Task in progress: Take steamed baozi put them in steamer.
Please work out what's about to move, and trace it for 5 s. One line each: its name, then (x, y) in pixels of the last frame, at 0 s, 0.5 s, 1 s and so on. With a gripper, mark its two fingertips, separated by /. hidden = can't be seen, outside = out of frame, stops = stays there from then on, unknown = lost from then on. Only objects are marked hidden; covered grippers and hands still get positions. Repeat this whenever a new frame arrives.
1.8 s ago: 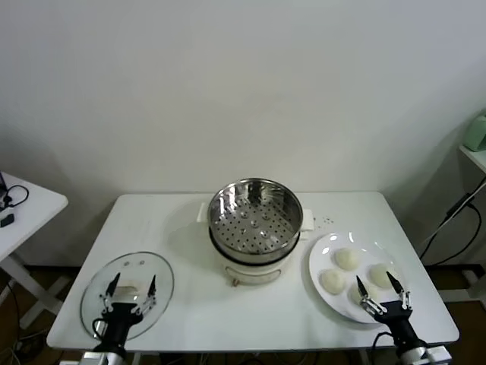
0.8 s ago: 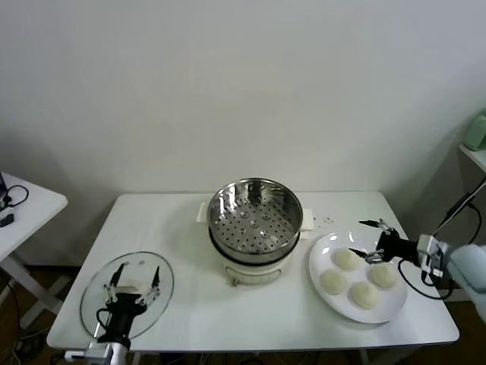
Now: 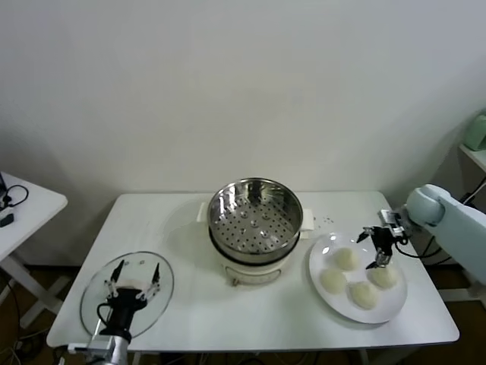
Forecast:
white baozi: (346, 259) (346, 259) (346, 259) (346, 256) (344, 228) (319, 199) (283, 185) (266, 197) (259, 202) stops
robot's right gripper: (354, 244)/(363, 270) (343, 246)/(351, 270) (342, 248)/(351, 272) (342, 249)/(349, 269) (339, 219)/(350, 240) (307, 176)/(326, 192) (264, 189)/(287, 196) (254, 198)/(277, 201) (248, 202)/(270, 205) (247, 200)/(273, 202) (264, 183)/(291, 191)

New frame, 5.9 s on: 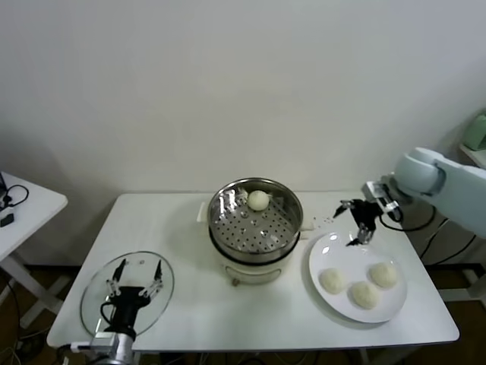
white baozi: (333, 281) (333, 281) (333, 281) (333, 281) (333, 276) (333, 249) (319, 218) (287, 217) (255, 216) (235, 217) (233, 218)
robot's right gripper: (336, 225)/(347, 254) (343, 260)/(353, 290) (333, 267)/(341, 296) (328, 269)/(336, 296) (328, 270)/(334, 291) (332, 243)/(337, 263) (313, 187)/(315, 207) (259, 189)/(262, 208) (237, 208)/(241, 227) (230, 211)/(234, 230) (230, 209)/(235, 233)

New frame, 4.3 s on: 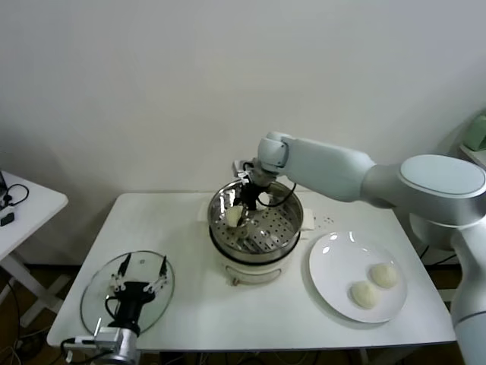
white baozi: (364, 294) (364, 294) (364, 294) (364, 294) (364, 294) (364, 294) (364, 294) (364, 294) (364, 294) (365, 291) (356, 259)
robot's right gripper: (232, 210)/(236, 228) (230, 210)/(234, 231) (234, 206)/(240, 229) (272, 188)/(282, 213) (327, 217)/(339, 244) (356, 260)/(369, 289) (362, 277)/(376, 307) (360, 282)/(374, 311) (357, 282)/(370, 308) (358, 283)/(369, 306) (354, 257)/(366, 279)

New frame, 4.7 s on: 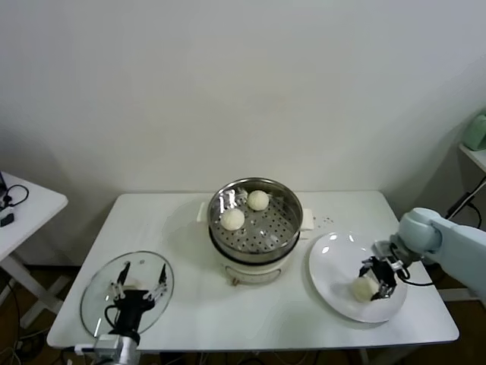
white baozi: (365, 288) (349, 239) (317, 208) (285, 211) (267, 227) (255, 240) stops
robot's left gripper: (128, 265)/(162, 266) (131, 266)/(165, 267) (131, 269)/(164, 269) (133, 269)/(166, 270) (136, 271)/(169, 272) (138, 273)/(171, 274) (139, 273)/(172, 275) (139, 274)/(171, 275) (138, 273)/(170, 275) (136, 268)/(169, 269) (138, 265)/(171, 267)
robot's right gripper: (358, 278)/(369, 301) (346, 235)/(360, 257) (305, 197)/(328, 209) (269, 213)/(294, 214) (251, 231)/(275, 229) (243, 243)/(266, 239) (240, 245)/(264, 242) (238, 245)/(267, 241) (241, 234)/(271, 233) (281, 198)/(307, 216) (351, 214)/(367, 241)

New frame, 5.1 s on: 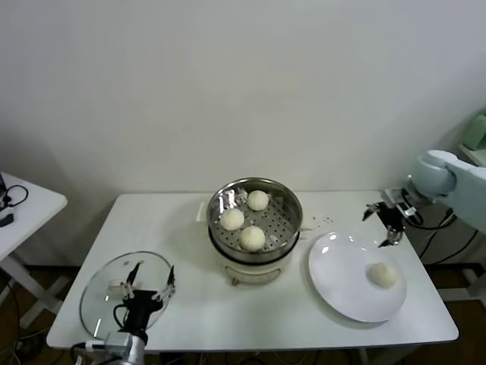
white baozi: (384, 275) (384, 275) (384, 275) (380, 270) (373, 256) (341, 202) (307, 198) (282, 206) (281, 211) (281, 216) (283, 219)
robot's right gripper: (361, 221)/(376, 248) (384, 254)/(397, 281) (381, 263)/(393, 290) (378, 264)/(388, 288) (371, 253)/(379, 276) (342, 196)/(346, 218) (298, 180)/(302, 201) (280, 202)/(284, 223) (278, 210)/(281, 231) (280, 209)/(283, 229) (282, 204)/(286, 227)

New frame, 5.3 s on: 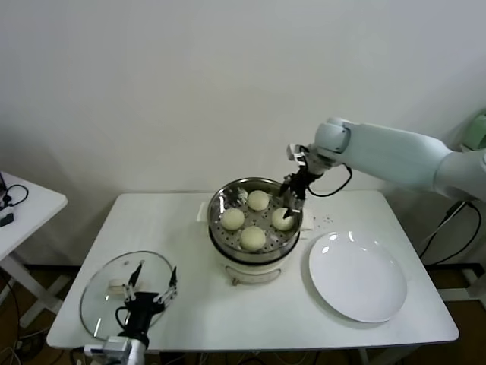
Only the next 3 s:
robot's left gripper: (139, 267)/(173, 269) (137, 266)/(170, 267) (135, 263)/(169, 264) (132, 259)/(166, 260) (130, 259)/(165, 260) (129, 257)/(163, 258) (130, 262)/(163, 263)
robot's right gripper: (280, 198)/(283, 221) (283, 185)/(285, 211) (293, 169)/(286, 195) (316, 168)/(298, 192) (353, 195)/(326, 210) (370, 235)/(341, 244) (372, 249)/(342, 257)

